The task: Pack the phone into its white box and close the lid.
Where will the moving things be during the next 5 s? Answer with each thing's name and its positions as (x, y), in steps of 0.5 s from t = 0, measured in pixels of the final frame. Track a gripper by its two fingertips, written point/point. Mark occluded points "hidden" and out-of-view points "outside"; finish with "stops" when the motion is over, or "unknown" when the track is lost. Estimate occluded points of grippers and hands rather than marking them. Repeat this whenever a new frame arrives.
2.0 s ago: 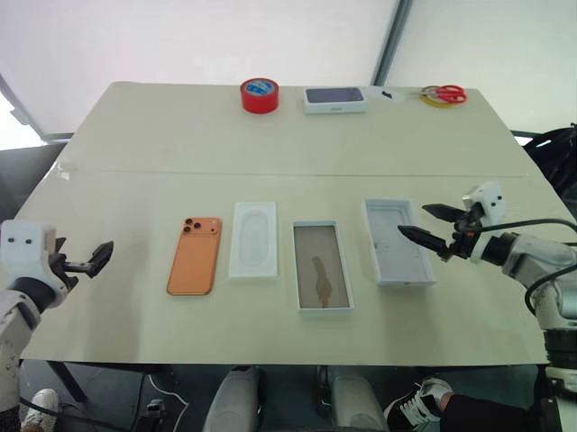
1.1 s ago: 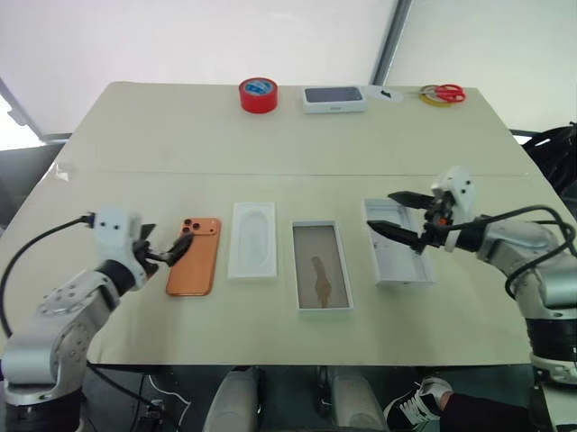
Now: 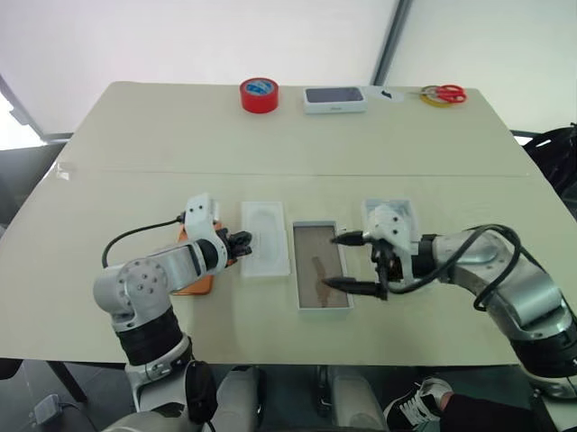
white insert tray: (265, 239) (265, 239) (262, 238) (259, 235) (257, 234) (259, 235) (260, 235) (245, 225) (242, 207) (284, 213) (287, 228)
white box base with brown interior: (322, 266) (322, 266) (321, 256) (319, 243) (323, 241) (319, 244) (318, 244) (315, 243) stops
left gripper: (251, 235)/(243, 242) (247, 236)/(245, 240) (240, 227)/(238, 232) (231, 216)/(230, 221) (240, 215)/(235, 221) (261, 225)/(241, 234) (249, 228)/(245, 234) (228, 220)/(227, 224) (227, 201)/(225, 205) (270, 206)/(268, 210) (272, 217)/(270, 221)
right gripper: (322, 281)/(331, 240) (327, 318)/(326, 302) (324, 300)/(325, 293) (321, 285)/(322, 278) (325, 283)/(327, 276) (321, 287)/(324, 281) (320, 287)/(323, 281) (316, 286)/(319, 280) (312, 285)/(313, 256) (351, 259)/(356, 232) (345, 266)/(350, 239)

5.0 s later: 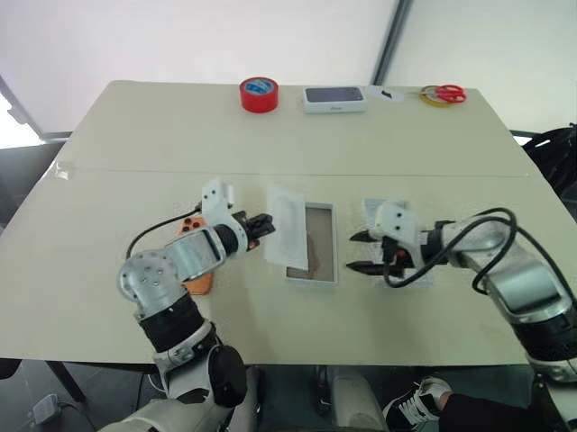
white insert tray: (287, 228) (272, 213) (261, 206) (282, 218) (288, 227) (289, 230) (287, 230) (278, 231) stops
white box base with brown interior: (312, 243) (303, 239) (291, 235) (284, 232) (287, 231) (286, 232) (284, 232) (277, 233) stops
left gripper: (272, 217)/(270, 221) (257, 206)/(256, 211) (245, 200)/(244, 205) (267, 209)/(265, 213) (269, 211)/(266, 216) (246, 219)/(241, 222) (208, 247)/(202, 243) (213, 256)/(207, 252) (213, 258)/(203, 255) (206, 253)/(185, 257) (202, 250)/(173, 258)
right gripper: (345, 266)/(350, 239) (315, 279)/(319, 249) (295, 279)/(301, 248) (317, 263)/(322, 229) (316, 255)/(323, 221) (306, 243)/(312, 218) (281, 225)/(283, 220) (266, 228)/(268, 222) (252, 234)/(254, 229) (231, 250)/(233, 245) (215, 263)/(216, 257)

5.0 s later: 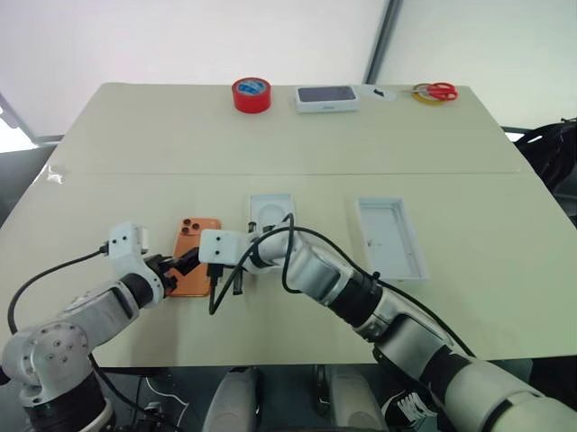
orange phone: (195, 257) (195, 256) (193, 255) (197, 252) (200, 207) (276, 219) (279, 221) (281, 225) (281, 228) (287, 233) (304, 241)
white box base with brown interior: (274, 233) (274, 233) (274, 233) (274, 233) (281, 231) (281, 231) (281, 231) (281, 231) (281, 231) (288, 235) (304, 243)
white box lid with orange phone picture: (391, 240) (391, 240) (391, 240) (391, 240) (398, 243) stops
left gripper: (202, 250)/(173, 258) (205, 250)/(179, 262) (200, 249)/(190, 257) (196, 253)/(188, 260) (197, 210)/(191, 218) (272, 219)/(266, 227) (276, 221)/(270, 229) (266, 221)/(261, 228) (234, 221)/(230, 225) (241, 223)/(239, 227) (277, 234)/(274, 237)
right gripper: (215, 263)/(216, 257) (217, 263)/(218, 257) (215, 264)/(216, 258) (219, 261)/(220, 256) (261, 206)/(264, 203) (345, 227)/(348, 224) (348, 226)/(351, 223) (342, 226)/(345, 223) (329, 223)/(332, 219) (320, 225)/(323, 222) (330, 238)/(332, 234)

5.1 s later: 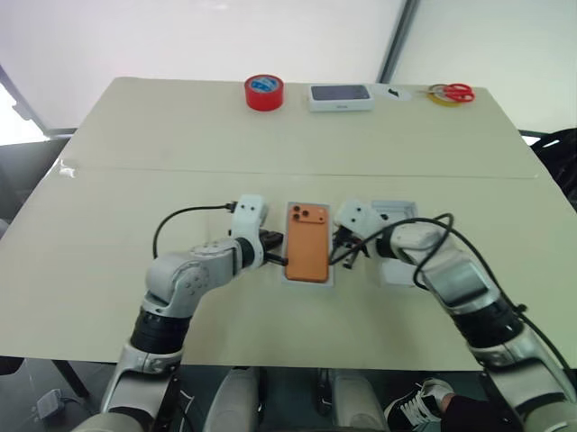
orange phone: (307, 243) (362, 264) (362, 264) (362, 264) (362, 264) (361, 263) (358, 263) (355, 262) (360, 262) hidden hidden
white box base with brown interior: (307, 245) (362, 266) (362, 266) (362, 266) (362, 266) (361, 266) (358, 265) (356, 265) (359, 265) (359, 265) hidden
white box lid with orange phone picture: (403, 244) (421, 247) (426, 247) (426, 242) (426, 236) (379, 218) (297, 227) (325, 253) (351, 259) (354, 262) (359, 262)
left gripper: (284, 237)/(281, 239) (333, 258)/(330, 261) (312, 251)/(308, 253) (302, 261)/(300, 263) (310, 280)/(308, 281) (292, 262)/(290, 263) (270, 226)/(268, 227) (314, 238)/(311, 239) (337, 247)/(334, 248) (299, 247)/(297, 247) (314, 256)/(311, 257)
right gripper: (332, 240)/(334, 236) (383, 257)/(385, 252) (399, 257)/(414, 235) (400, 245)/(410, 233) (399, 241)/(405, 238) (358, 220)/(362, 222) (289, 226)/(293, 228) (319, 239)/(323, 242) (376, 228)/(380, 229) (389, 242)/(393, 239) (388, 245)/(391, 241)

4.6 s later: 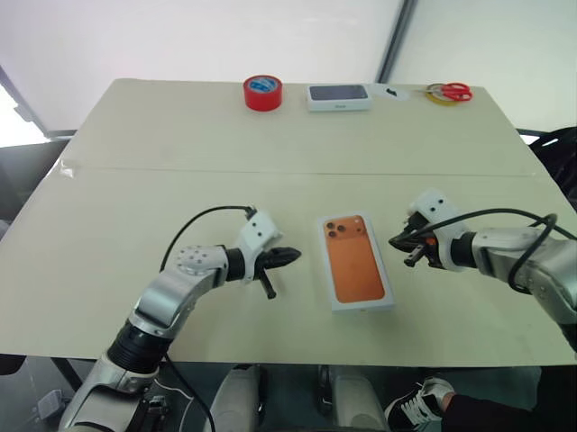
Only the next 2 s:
left gripper: (301, 253)/(298, 254) (317, 257)/(314, 258) (333, 260)/(330, 262) (302, 250)/(299, 251) (257, 240)/(254, 241)
right gripper: (389, 241)/(392, 239) (388, 246)/(391, 242) (388, 250)/(389, 246) (384, 248)/(386, 245) (370, 257)/(373, 254)

